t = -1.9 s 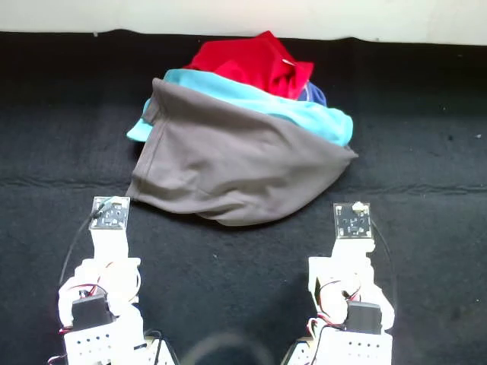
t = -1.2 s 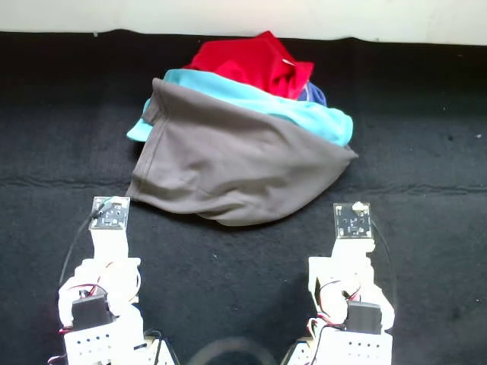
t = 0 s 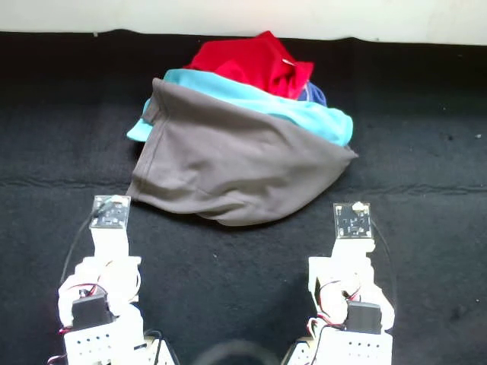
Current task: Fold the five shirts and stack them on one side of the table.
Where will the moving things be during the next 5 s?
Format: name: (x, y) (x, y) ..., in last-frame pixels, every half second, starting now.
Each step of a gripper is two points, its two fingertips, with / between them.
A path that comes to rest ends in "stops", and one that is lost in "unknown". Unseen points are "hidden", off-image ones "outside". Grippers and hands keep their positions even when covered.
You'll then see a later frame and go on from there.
gray shirt: (232, 158) (232, 158) (232, 158) (232, 158) (233, 159) (218, 159) (152, 154) (47, 186) (42, 202) (40, 206) (40, 208)
turquoise shirt: (239, 118) (239, 118) (239, 118) (239, 118) (239, 119) (218, 117) (135, 106) (6, 143) hidden hidden hidden
left gripper: (114, 253)/(122, 254) (105, 211)/(129, 214) (91, 167)/(132, 173) (132, 127)/(191, 130) (184, 119)/(238, 123) (173, 126)/(200, 130) (70, 122)/(78, 120) outside outside outside (118, 150)/(174, 154)
right gripper: (345, 260)/(337, 260) (345, 260)/(337, 260) (345, 260)/(337, 260) (345, 260)/(337, 260) (345, 260)/(337, 260) (345, 260)/(337, 260) (345, 260)/(337, 260) (345, 260)/(337, 260) (345, 260)/(337, 260) (345, 260)/(337, 260) (342, 253)/(327, 254)

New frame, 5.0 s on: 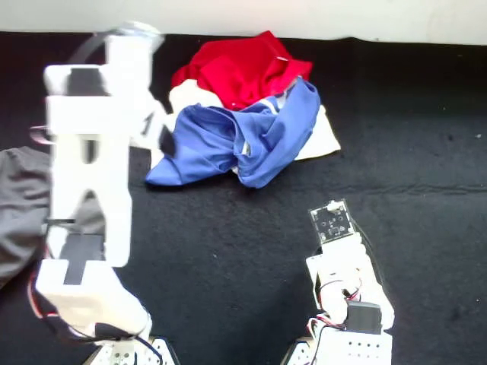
royal blue shirt: (241, 138) (241, 138) (236, 136) (212, 135) (75, 142) (33, 187) stops
white shirt: (230, 135) (230, 135) (230, 135) (230, 135) (230, 135) (230, 135) (230, 135) (230, 135) (218, 137) (139, 147) (25, 151)
red shirt: (245, 75) (245, 75) (245, 75) (245, 75) (245, 76) (245, 78) (245, 78) (245, 78) (245, 79) (243, 83) (241, 85)
left gripper: (118, 150)/(174, 154) (190, 126)/(238, 132) (190, 118)/(216, 122) (161, 107)/(170, 109) outside outside outside (170, 139)/(219, 146) (175, 150)/(203, 156) (104, 132)/(113, 131) outside
right gripper: (342, 253)/(327, 254) (431, 224)/(374, 227) (436, 231)/(376, 234) (440, 236)/(378, 240) (433, 238)/(377, 238) (446, 224)/(388, 222) (452, 206)/(397, 200) (453, 196)/(401, 189) (444, 200)/(394, 196) (444, 200)/(394, 196) (438, 197)/(389, 193)

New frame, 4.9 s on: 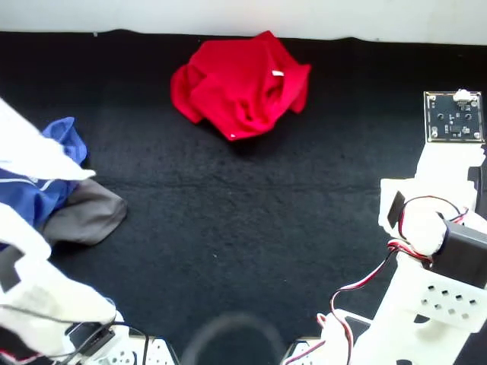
white shirt: (24, 149) (29, 158) (34, 167) (37, 170) stops
red shirt: (241, 85) (241, 85) (241, 85) (241, 85) (241, 86) (241, 86) (223, 98) (203, 115) (192, 130) (192, 129) (209, 119)
left gripper: outside outside outside (50, 145)/(93, 131) (126, 139)/(154, 133) (202, 133)/(215, 136) (173, 136)/(181, 139) (122, 146)/(130, 147) (99, 170)/(107, 169) (99, 171)/(107, 170) (125, 163)/(134, 163)
right gripper: (444, 200)/(394, 196) (415, 184)/(367, 182) (385, 168)/(340, 168) (388, 164)/(344, 162) (407, 169)/(362, 164) (425, 175)/(379, 167) (425, 176)/(380, 167) (397, 169)/(353, 164) (289, 141)/(253, 153) (257, 149)/(238, 156) (274, 125)/(265, 128)

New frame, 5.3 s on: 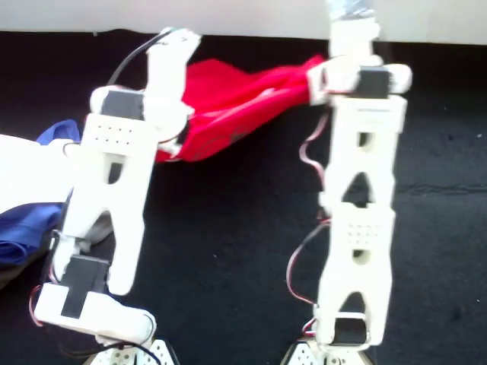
red shirt: (236, 106) (338, 106) (293, 181) (290, 187) (288, 191) (287, 192) (286, 192) (280, 189) (245, 195) stops
left gripper: (165, 151)/(174, 152) (225, 121)/(233, 125) (119, 132)/(164, 138) (117, 160)/(158, 165) (138, 171)/(178, 177) (174, 168)/(209, 174) (185, 181)/(202, 186) (154, 167)/(163, 170) (106, 162)/(114, 162) (109, 177)/(117, 177) (110, 179)/(118, 179)
right gripper: (329, 84)/(320, 84) (397, 69)/(387, 71) (296, 140)/(285, 146) (288, 151)/(260, 163) (303, 160)/(261, 176) (340, 166)/(295, 180) (363, 171)/(317, 180) (375, 163)/(328, 170) (332, 144)/(290, 151) (310, 151)/(277, 158) (302, 158)/(292, 161)

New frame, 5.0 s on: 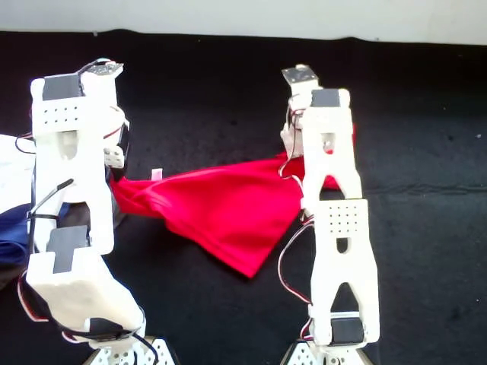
red shirt: (245, 198) (245, 178) (247, 137) (249, 204) (253, 227) (254, 228) (255, 230) (255, 230) (257, 222) (264, 193) (276, 154)
left gripper: (110, 179)/(118, 179) (107, 166)/(116, 166) (82, 115)/(91, 115) (111, 161)/(119, 162) (120, 190)/(129, 191) (120, 191)/(129, 192) (120, 192)/(129, 193) (120, 192)/(129, 193) (121, 187)/(129, 187) (129, 153)/(137, 154) (137, 98)/(146, 100)
right gripper: (302, 158)/(292, 161) (334, 111)/(326, 113) (362, 93)/(353, 93) (345, 201)/(335, 202) (323, 225)/(307, 230) (305, 184)/(281, 191) (282, 151)/(252, 161) (255, 155)/(238, 162) (265, 141)/(255, 144) (314, 99)/(305, 101) (386, 45)/(375, 44)

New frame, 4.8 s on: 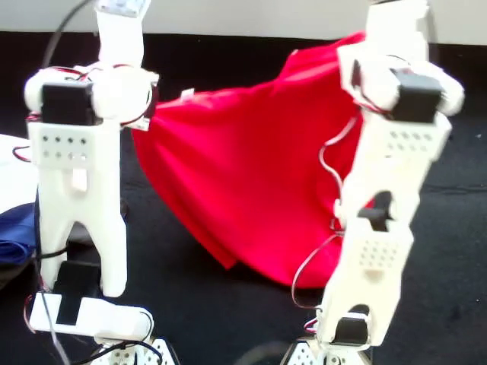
red shirt: (272, 161) (282, 143) (298, 135) (314, 128) (309, 155) (305, 182) (301, 209) (290, 173) (280, 158) (277, 169) (278, 183)
left gripper: (141, 112)/(149, 113) (132, 78)/(141, 81) (122, 76)/(132, 79) (113, 74)/(124, 77) (89, 103)/(102, 105) (66, 132)/(80, 134) (43, 161)/(59, 163) (112, 112)/(124, 116) (155, 88)/(164, 90) (165, 102)/(173, 104) (165, 128)/(173, 130)
right gripper: (364, 61)/(355, 61) (420, 22)/(406, 20) (454, 12)/(446, 10) (485, 2)/(485, 0) (485, 60)/(485, 59) (485, 118)/(485, 117) (485, 176)/(485, 176) (454, 58)/(445, 56) (397, 38)/(386, 37) (366, 71)/(357, 71) (353, 98)/(344, 98)

